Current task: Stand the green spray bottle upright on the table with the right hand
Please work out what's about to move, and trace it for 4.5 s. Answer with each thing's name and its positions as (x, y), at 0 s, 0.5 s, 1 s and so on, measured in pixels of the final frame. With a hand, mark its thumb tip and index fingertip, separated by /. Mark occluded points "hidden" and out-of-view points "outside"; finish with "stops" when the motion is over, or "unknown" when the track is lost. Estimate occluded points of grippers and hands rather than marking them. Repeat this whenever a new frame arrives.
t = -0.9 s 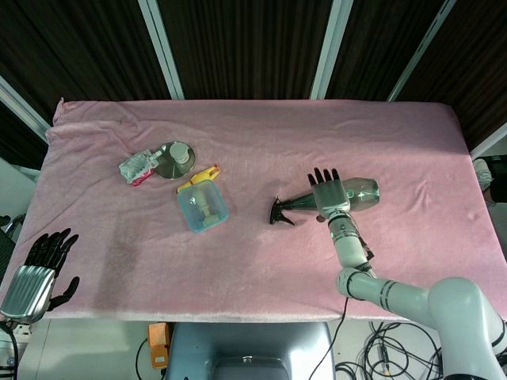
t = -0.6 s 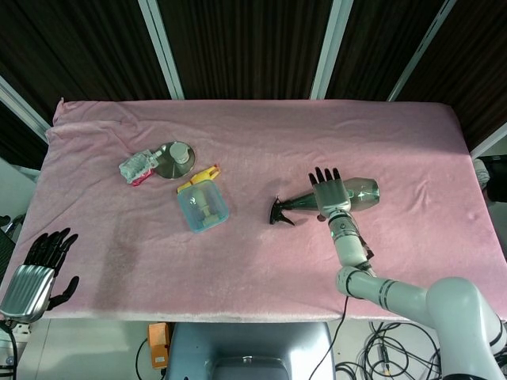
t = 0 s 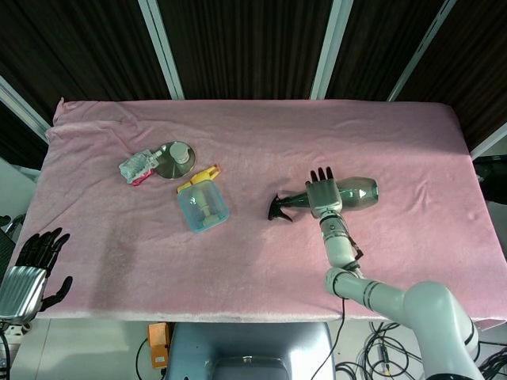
green spray bottle: (332, 196) (323, 195) (325, 188) (325, 186) (317, 193) (315, 195) (318, 196) (318, 202) stops
left robot hand: (70, 277)/(69, 235) (70, 278)/(70, 235) (75, 279)/(75, 236) (78, 279)/(80, 237) (81, 280)/(83, 238) (82, 280)/(85, 238) (84, 280)/(87, 238) (88, 281)/(92, 240) (86, 282)/(89, 240) (84, 282)/(87, 241)
right robot hand: (315, 211)/(307, 183) (305, 203)/(306, 178) (310, 191)/(317, 168) (318, 184)/(327, 163) (316, 187)/(325, 170) (313, 191)/(323, 172) (312, 203)/(327, 167) (317, 217)/(333, 174) (363, 248)/(382, 200) (396, 269)/(416, 218)

